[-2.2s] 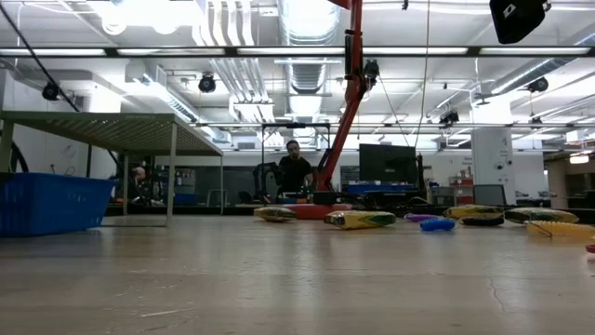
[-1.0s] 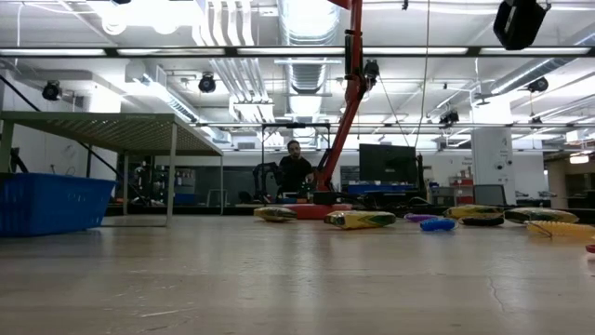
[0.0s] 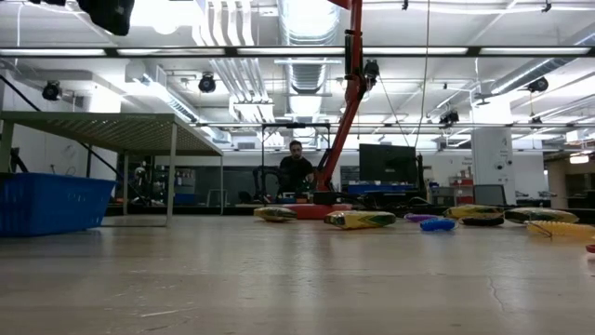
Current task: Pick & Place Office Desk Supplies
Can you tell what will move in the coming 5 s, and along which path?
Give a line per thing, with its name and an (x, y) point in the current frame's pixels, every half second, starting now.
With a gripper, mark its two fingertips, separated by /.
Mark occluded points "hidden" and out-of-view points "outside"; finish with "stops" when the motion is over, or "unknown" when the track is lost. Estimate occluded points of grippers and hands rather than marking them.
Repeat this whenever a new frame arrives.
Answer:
red elastic loop: (591, 248) (591, 248) (591, 248) (591, 248) (591, 248) hidden hidden hidden (593, 251) (593, 251) (517, 207)
robot's right gripper: outside (525, 9)/(540, 20) outside outside outside outside outside outside outside outside (513, 183)/(513, 183)

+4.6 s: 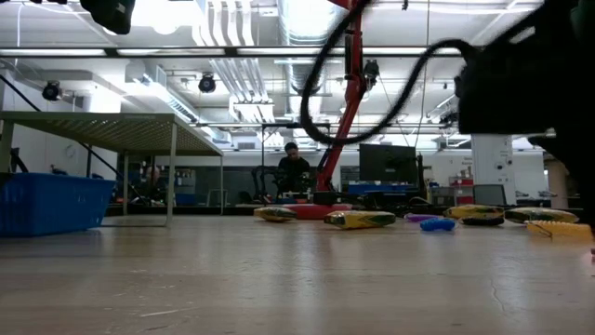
red elastic loop: (593, 251) (497, 196) (246, 6) hidden (63, 54) hidden hidden hidden hidden hidden hidden
robot's right gripper: outside (470, 153)/(470, 153) outside outside outside outside outside outside outside outside outside

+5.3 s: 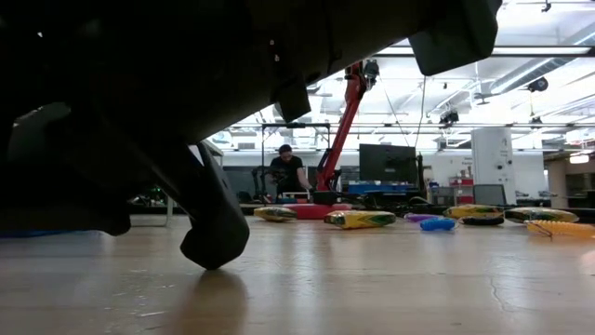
red elastic loop: hidden hidden hidden hidden hidden (10, 240) (22, 287) stops
robot's left gripper: outside outside outside outside outside outside outside outside (129, 5)/outside (126, 31)/outside outside
robot's right gripper: outside outside outside outside outside outside outside/(34, 155) outside outside outside outside

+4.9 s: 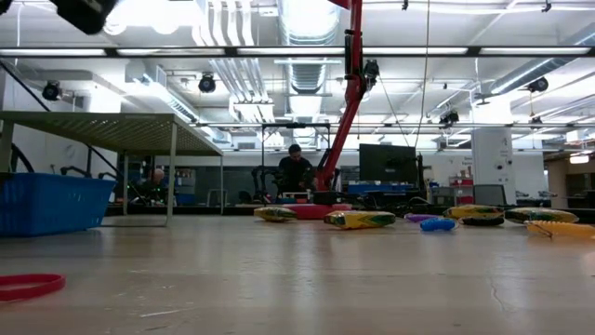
red elastic loop: (22, 287) (22, 287) (22, 287) (22, 287) (22, 287) (22, 287) (24, 286) (26, 285) (22, 260) (15, 181) (6, 116)
robot's left gripper: outside outside outside outside (30, 184)/outside (23, 255)/outside (2, 263)/outside outside outside (2, 65)/(1, 65) outside

